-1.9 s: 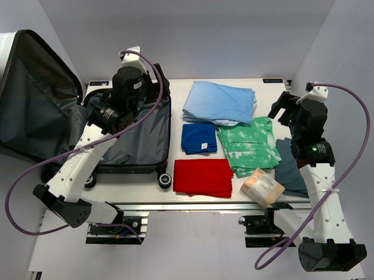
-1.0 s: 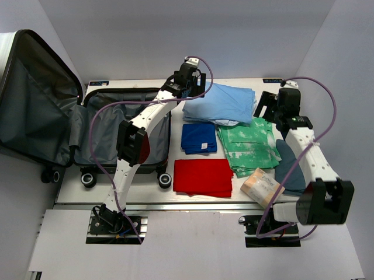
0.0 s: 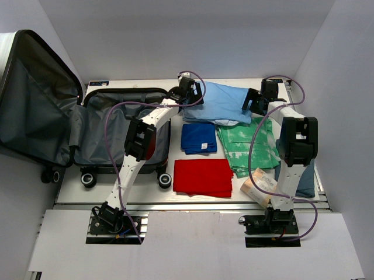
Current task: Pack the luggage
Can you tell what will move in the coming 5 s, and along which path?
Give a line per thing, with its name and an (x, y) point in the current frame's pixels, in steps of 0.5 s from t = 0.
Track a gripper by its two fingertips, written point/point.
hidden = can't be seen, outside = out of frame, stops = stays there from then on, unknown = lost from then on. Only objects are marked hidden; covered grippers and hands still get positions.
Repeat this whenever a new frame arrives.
light blue folded garment: (219, 104) (217, 104) (217, 103) (212, 96) (183, 100) (147, 116) (134, 124) (134, 126) (131, 126) stops
robot's left gripper: (186, 104)/(201, 101) (184, 104)/(199, 101) (196, 104)/(197, 104) (196, 97)/(196, 97) (157, 78)/(157, 78) (114, 115)/(114, 115) (108, 120)/(108, 120) (111, 122)/(111, 122) (96, 117)/(112, 109) (100, 110)/(118, 101) (109, 137)/(124, 127)
robot's right gripper: (244, 108)/(258, 113) (240, 108)/(251, 112) (240, 109)/(242, 109) (237, 102)/(238, 102) (201, 89)/(202, 89) (154, 116)/(155, 116) (153, 125)/(154, 125) (157, 123)/(157, 123) (145, 122)/(160, 119) (148, 105)/(164, 101) (142, 125)/(157, 119)

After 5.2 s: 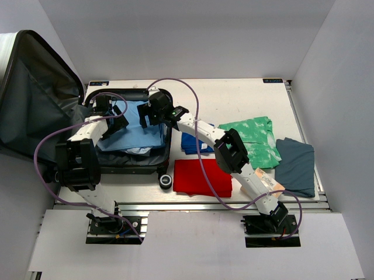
green and white tie-dye garment: (248, 146) (248, 146) (248, 145) (237, 130) (227, 116) (226, 116) (226, 116) (222, 103) (191, 93) (149, 117) (137, 116)
robot's left gripper: (109, 136)/(124, 126) (113, 97)/(129, 87) (177, 96)/(193, 97) (191, 102)/(205, 104) (198, 103)/(211, 105) (206, 105)/(218, 107) (210, 106)/(212, 107) (212, 91)/(213, 91) (178, 78)/(180, 78) (125, 109)/(127, 108) (114, 112)/(116, 111)
robot's right gripper: (141, 123)/(155, 117) (177, 104)/(194, 99) (238, 146)/(254, 153) (239, 134)/(255, 137) (226, 109)/(241, 110) (244, 124)/(259, 131) (241, 127)/(242, 127) (238, 108)/(240, 109) (204, 96)/(207, 96) (157, 117)/(159, 116) (152, 116)/(155, 116)

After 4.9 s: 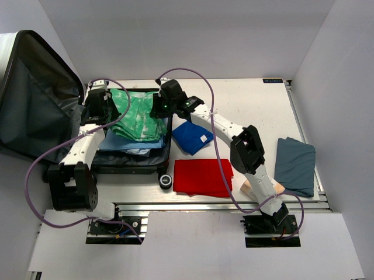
red folded garment: (203, 177) (203, 177) (203, 177) (203, 177) (203, 177) (203, 177) (203, 177) (203, 177) (204, 177) (214, 170) (221, 164)
robot's left gripper: (112, 110)/(115, 110) (113, 118)/(115, 117) (109, 116)/(118, 113) (96, 98)/(114, 91) (113, 125)/(128, 117) (111, 118)/(126, 110) (101, 102)/(118, 93) (160, 132)/(175, 128) (181, 155)/(198, 155) (184, 157)/(202, 159) (187, 164)/(205, 166)
robot's right gripper: (152, 115)/(154, 114) (154, 119)/(157, 119) (151, 115)/(162, 114) (145, 96)/(160, 92) (143, 115)/(157, 110) (145, 111)/(159, 106) (188, 131)/(204, 127) (214, 174)/(230, 173) (216, 171)/(231, 171) (232, 163)/(234, 164) (238, 157)/(241, 157)

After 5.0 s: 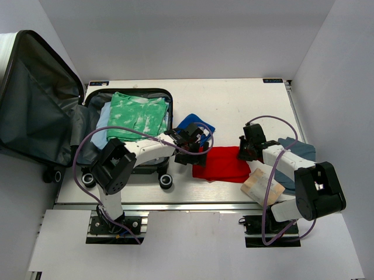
red folded garment: (221, 164) (220, 165) (216, 161) (196, 137) (162, 142) (139, 147) (139, 149) stops
robot's left gripper: (187, 164)/(205, 166) (196, 162)/(210, 163) (203, 160)/(203, 160) (184, 125)/(184, 125) (126, 127)/(127, 127) (119, 147)/(119, 147) (120, 152)/(121, 151) (105, 144)/(123, 134) (109, 147)/(127, 137) (117, 146)/(133, 138) (117, 143)/(133, 136)
robot's right gripper: (239, 157)/(241, 157) (232, 161)/(245, 163) (230, 162)/(231, 162) (200, 133)/(201, 133) (155, 133)/(156, 132) (155, 149)/(157, 149) (156, 151)/(158, 151) (152, 151)/(164, 147) (159, 144)/(163, 142) (157, 150)/(158, 149) (151, 150)/(157, 148)

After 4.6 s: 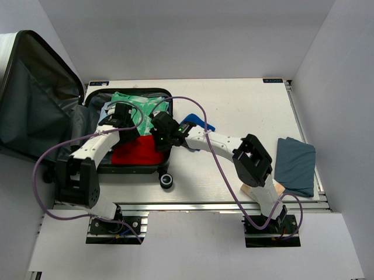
slate gray folded garment: (295, 167) (295, 167) (295, 167) (295, 167) (291, 165) (252, 138) (242, 139) (240, 139) (240, 139) (241, 138) (243, 123)
robot's left gripper: (118, 145)/(133, 138) (116, 140)/(133, 132) (117, 111)/(136, 103) (164, 119)/(181, 117) (171, 115)/(188, 116) (175, 113)/(191, 114) (198, 132)/(214, 134) (208, 149)/(224, 147) (212, 144)/(227, 141) (225, 145)/(225, 145) (233, 127)/(234, 127)
robot's right gripper: (156, 149)/(157, 149) (149, 149)/(158, 146) (182, 122)/(198, 120) (266, 139)/(282, 149) (279, 138)/(293, 149) (220, 134)/(234, 135) (230, 117)/(246, 120) (255, 124)/(270, 125) (253, 131)/(265, 133) (255, 132)/(256, 132) (256, 116)/(258, 117)

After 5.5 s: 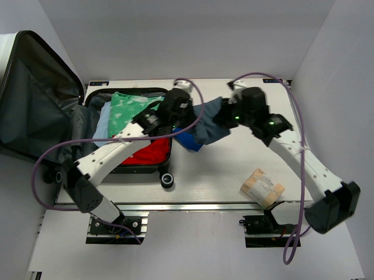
slate gray folded garment: (207, 121) (182, 130) (157, 139) (139, 145) stops
dark blue folded towel: (193, 133) (193, 133) (193, 133) (193, 133) (193, 133) (193, 133) (193, 133) (193, 133) (195, 133) (202, 132) (209, 130)
robot's left gripper: (194, 119)/(195, 119) (130, 127)/(131, 127) (118, 139)/(119, 139) (105, 144)/(121, 138) (105, 136)/(124, 128) (118, 139)/(134, 133) (119, 141)/(135, 135) (122, 111)/(141, 105) (167, 109)/(184, 110) (189, 115)/(205, 120) (191, 116)/(207, 122)
robot's right gripper: (213, 120)/(215, 119) (166, 135)/(168, 134) (157, 144)/(159, 143) (157, 144)/(161, 143) (157, 134)/(170, 129) (151, 143)/(157, 141) (148, 144)/(156, 142) (157, 117)/(174, 114) (195, 139)/(211, 142) (203, 137)/(206, 138) (219, 134)/(219, 134)

